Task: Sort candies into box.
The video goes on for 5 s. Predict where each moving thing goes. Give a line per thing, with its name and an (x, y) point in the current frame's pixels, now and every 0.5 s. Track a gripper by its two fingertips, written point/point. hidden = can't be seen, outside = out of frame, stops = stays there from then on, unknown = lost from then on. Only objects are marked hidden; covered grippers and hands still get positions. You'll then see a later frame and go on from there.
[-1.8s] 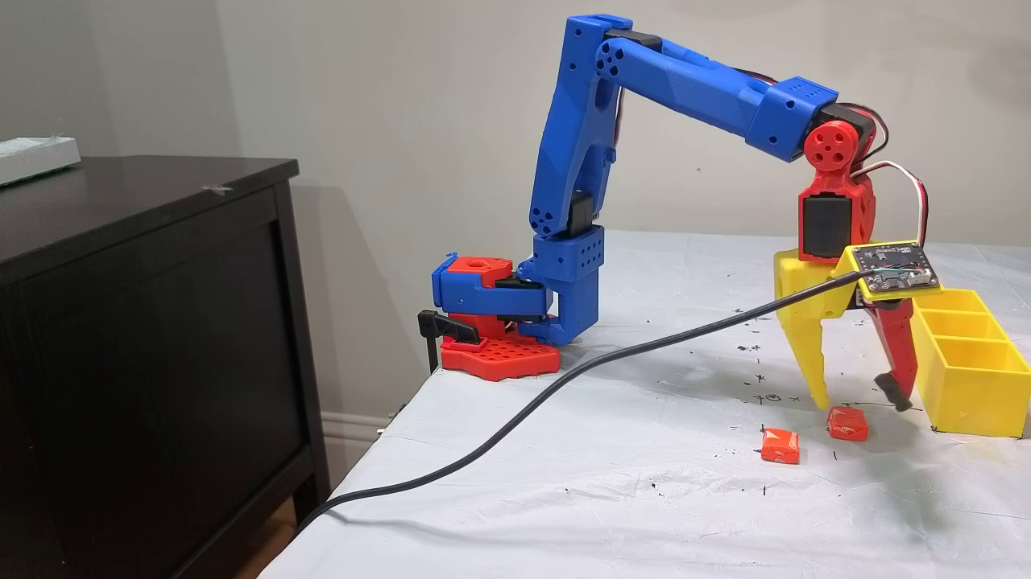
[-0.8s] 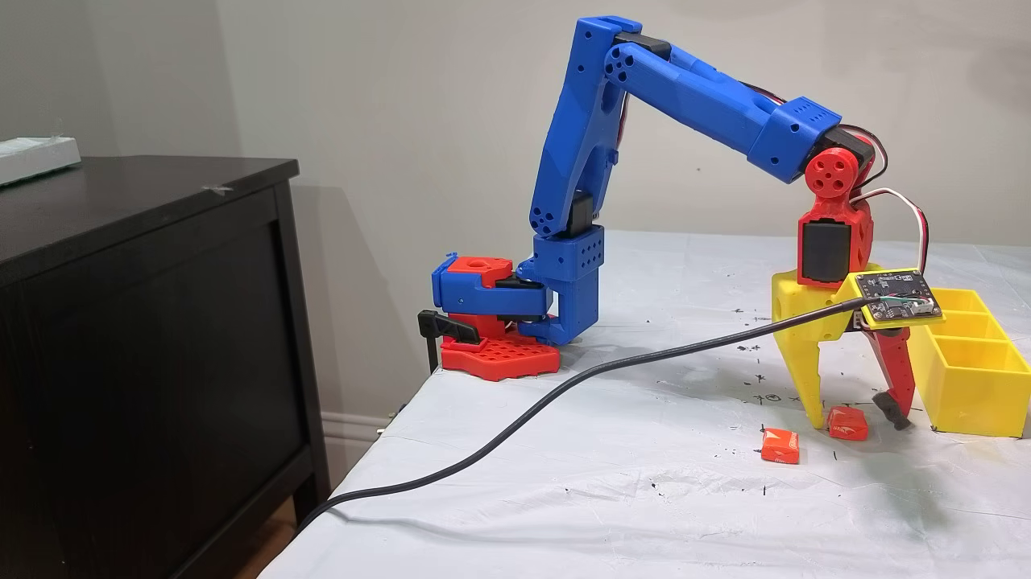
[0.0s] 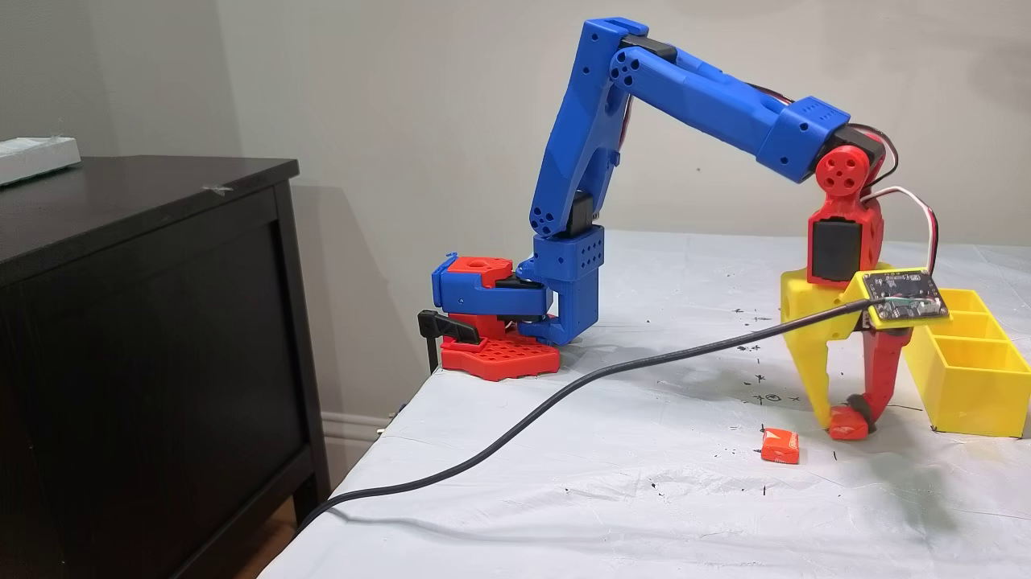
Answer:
red-orange wrapped candy: (847, 423) (905, 336) (942, 293) (950, 301) hidden hidden hidden hidden hidden hidden hidden
yellow and red gripper: (828, 428)/(870, 429) (888, 345)/(927, 338) (926, 306)/(962, 290) (935, 316)/(969, 298) (934, 324)/(984, 301) (934, 323)/(1004, 294) (929, 303)/(968, 286) (898, 307)/(909, 301) (794, 403)/(811, 400) (778, 415)/(823, 417) (762, 428)/(834, 433)

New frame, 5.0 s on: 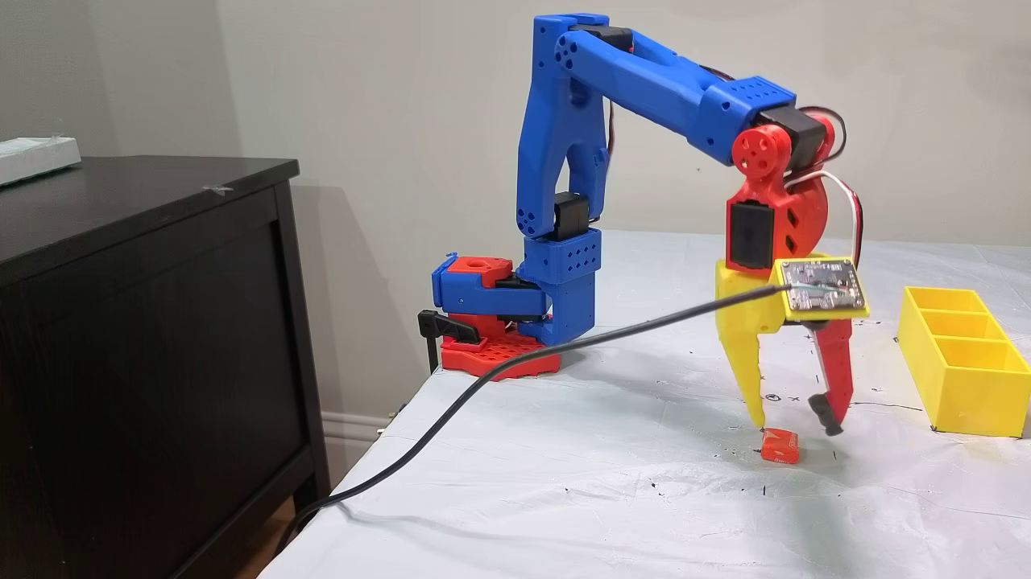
red-orange wrapped candy: (780, 445) (780, 445) (786, 442) (801, 435) (817, 428) (863, 394) (954, 322) (963, 338) (983, 354) hidden hidden
yellow and red gripper: (762, 428)/(834, 433) (754, 439)/(835, 446) (757, 444)/(838, 450) (776, 439)/(842, 442) (795, 435)/(846, 434) (845, 405)/(886, 398) (939, 336)/(979, 318) (949, 352)/(991, 335) (952, 352)/(1010, 335) (950, 352)/(1025, 325) (937, 315)/(957, 305)

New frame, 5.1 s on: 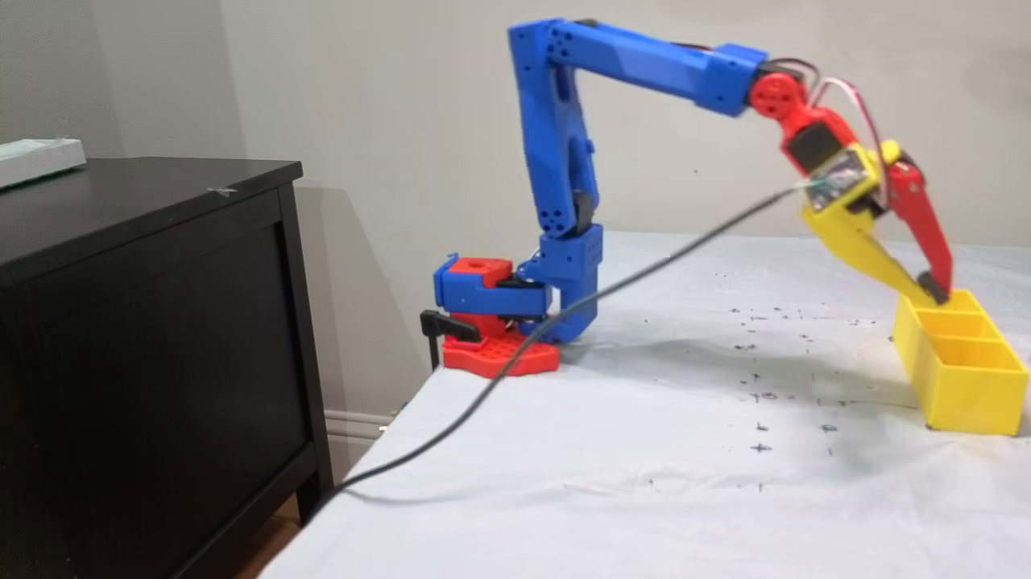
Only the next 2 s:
yellow and red gripper: (934, 307)/(944, 301) (775, 301)/(783, 294) (753, 313)/(761, 306) (748, 322)/(756, 315) (742, 330)/(750, 326)

